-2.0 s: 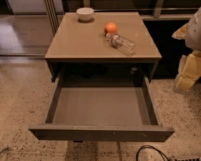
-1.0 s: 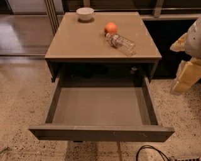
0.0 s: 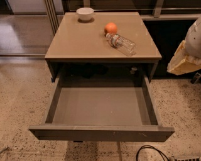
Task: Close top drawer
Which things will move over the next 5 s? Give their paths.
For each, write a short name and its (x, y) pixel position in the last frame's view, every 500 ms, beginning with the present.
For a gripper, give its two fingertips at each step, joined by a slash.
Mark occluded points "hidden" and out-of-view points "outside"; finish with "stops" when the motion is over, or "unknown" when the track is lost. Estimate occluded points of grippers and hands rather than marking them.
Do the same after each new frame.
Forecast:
robot gripper with yellow fingers: (168, 66)/(168, 71) (168, 79)/(167, 83) (164, 93)/(164, 97) (159, 103)/(159, 107) (155, 107)/(155, 111) (150, 112)/(150, 117) (144, 120)/(143, 124) (142, 125)/(141, 129) (140, 129)/(139, 133) (136, 133)/(135, 137) (131, 138)/(130, 142)

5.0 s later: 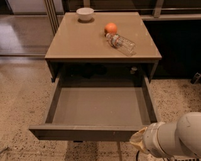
grey drawer: (102, 105) (102, 105) (102, 105) (102, 102) (102, 99) (102, 97) (102, 92) (102, 90) (102, 88) (102, 85) (102, 84)
robot gripper with yellow fingers: (131, 138)/(130, 142) (127, 137)/(126, 140) (120, 132)/(118, 135) (120, 131)/(119, 133) (120, 128)/(119, 130) (120, 124)/(118, 126) (120, 115)/(119, 117) (120, 112)/(118, 114) (119, 108)/(118, 110) (119, 104)/(118, 106) (120, 103)/(118, 105)

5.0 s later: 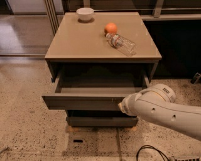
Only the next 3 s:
grey drawer: (102, 84) (102, 83) (102, 82) (102, 80) (102, 78) (102, 77) (102, 72)
robot gripper with yellow fingers: (120, 103)/(118, 105) (120, 101)/(119, 102) (120, 98)/(119, 100) (122, 95)/(121, 96) (124, 92)/(123, 94) (124, 89)/(122, 91) (120, 81)/(119, 83)

